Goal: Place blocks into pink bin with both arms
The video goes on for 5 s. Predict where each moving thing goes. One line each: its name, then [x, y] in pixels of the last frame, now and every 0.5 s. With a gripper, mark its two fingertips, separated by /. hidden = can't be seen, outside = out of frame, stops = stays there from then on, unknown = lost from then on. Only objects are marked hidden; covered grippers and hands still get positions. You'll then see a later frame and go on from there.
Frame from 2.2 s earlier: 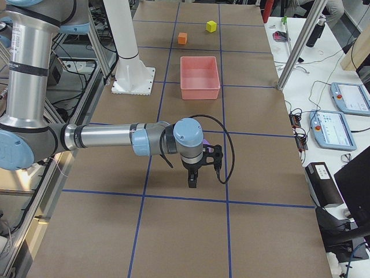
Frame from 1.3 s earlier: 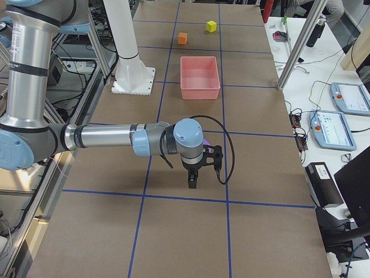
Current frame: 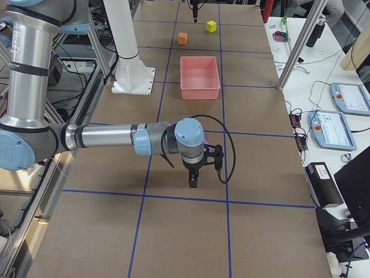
orange block: [183, 38] [183, 38] [183, 38] [182, 38] [182, 38] [181, 38] [187, 33] [190, 36] [192, 42] [193, 47] [192, 49]
robot's left gripper: [197, 17]/[196, 22] [189, 27]/[188, 33] [186, 30]/[185, 37] [185, 32]/[183, 38] [184, 35]/[181, 41] [181, 35]/[180, 39] [185, 30]/[185, 33] [194, 29]/[195, 34] [194, 35]/[197, 40] [191, 45]/[194, 50] [189, 48]/[191, 53]
robot's right gripper: [196, 163]/[195, 183] [196, 163]/[195, 183] [196, 163]/[195, 184] [196, 164]/[195, 185] [196, 165]/[195, 185] [200, 163]/[199, 183] [203, 160]/[203, 180] [210, 134]/[212, 151] [204, 129]/[210, 143] [200, 133]/[207, 147] [198, 138]/[207, 151]

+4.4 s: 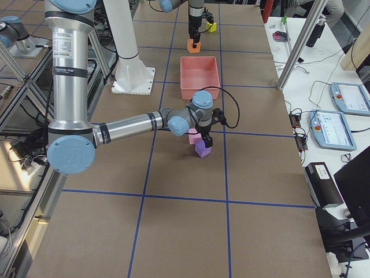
orange block: [194, 46] [192, 49] [190, 51] [189, 59] [188, 68] [187, 76] [188, 77] [188, 77] hidden hidden hidden
purple block: [203, 148] [203, 149] [202, 149] [202, 149] [202, 149] [203, 148] [204, 144] [214, 125] [217, 105] [216, 90] [209, 83]
robot's left gripper: [191, 44]/[194, 49] [189, 48]/[191, 53] [187, 49]/[190, 54] [188, 55]/[190, 60] [190, 61]/[193, 66] [190, 59]/[194, 66] [192, 53]/[196, 60] [202, 33]/[201, 41] [215, 15]/[210, 21] [222, 12]/[215, 17] [220, 13]/[214, 17]
robot's right gripper: [200, 133]/[207, 146] [198, 138]/[207, 150] [198, 141]/[207, 153] [199, 142]/[208, 154] [199, 142]/[208, 154] [200, 143]/[208, 152] [202, 139]/[208, 146] [213, 119]/[218, 128] [218, 99]/[222, 108] [217, 81]/[219, 90] [209, 74]/[210, 81]

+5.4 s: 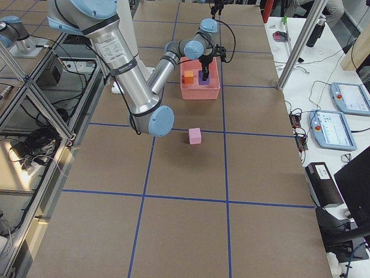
robot's left gripper: [219, 15]/[213, 19] [217, 16]/[212, 20] [216, 16]/[211, 20] [217, 18]/[211, 22] [217, 18]/[212, 22] [216, 18]/[212, 23] [215, 21]/[210, 25] [213, 23]/[208, 27] [212, 24]/[207, 28] [212, 25]/[208, 28] [210, 21]/[207, 24]

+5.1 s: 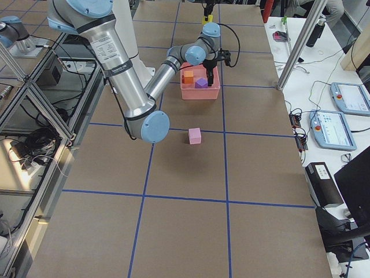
yellow block: [208, 21] [202, 27] [197, 34] [193, 39] [191, 44] [189, 49] [188, 59] [187, 69] stops
pink block: [195, 136] [195, 136] [195, 136] [195, 136] [195, 136] [195, 136] [195, 135] [196, 133] [200, 123] [202, 104] [203, 81]
robot's left gripper: [209, 19]/[206, 21] [208, 13]/[208, 15] [199, 29]/[199, 32] [192, 42]/[192, 45] [189, 47]/[190, 51] [188, 48]/[189, 52] [187, 49]/[187, 53] [187, 50]/[187, 55] [188, 49]/[187, 55] [196, 41]/[195, 47] [209, 22]/[205, 28]
robot's right gripper: [208, 74]/[209, 86] [208, 98]/[212, 110] [202, 113]/[208, 124] [200, 124]/[205, 136] [195, 126]/[200, 138] [192, 128]/[195, 140] [192, 129]/[195, 140] [194, 129]/[196, 137] [198, 120]/[201, 129] [205, 96]/[207, 105] [203, 74]/[204, 83]

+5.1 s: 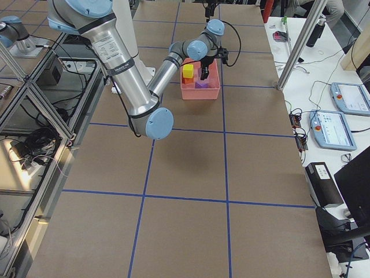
pink block: [203, 75] [203, 74] [202, 74] [200, 71] hidden hidden [198, 70] stops
robot's left gripper: [212, 17]/[207, 23] [219, 2]/[214, 7] outside/[216, 3] outside/[216, 2] outside/[214, 3] outside/[210, 3] outside outside stops
robot's right gripper: [201, 72]/[202, 80] [200, 64]/[200, 71] [200, 61]/[201, 69] [202, 57]/[203, 68] [208, 69]/[207, 81] [221, 92]/[222, 105] [226, 134]/[230, 150] [217, 171]/[222, 191] [206, 184]/[209, 207] [201, 187]/[202, 210] [203, 183]/[203, 205]

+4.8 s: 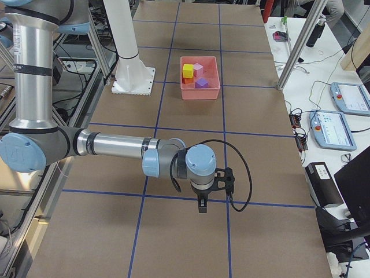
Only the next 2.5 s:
robot's right gripper: [203, 184]/[203, 207] [204, 179]/[203, 201] stops

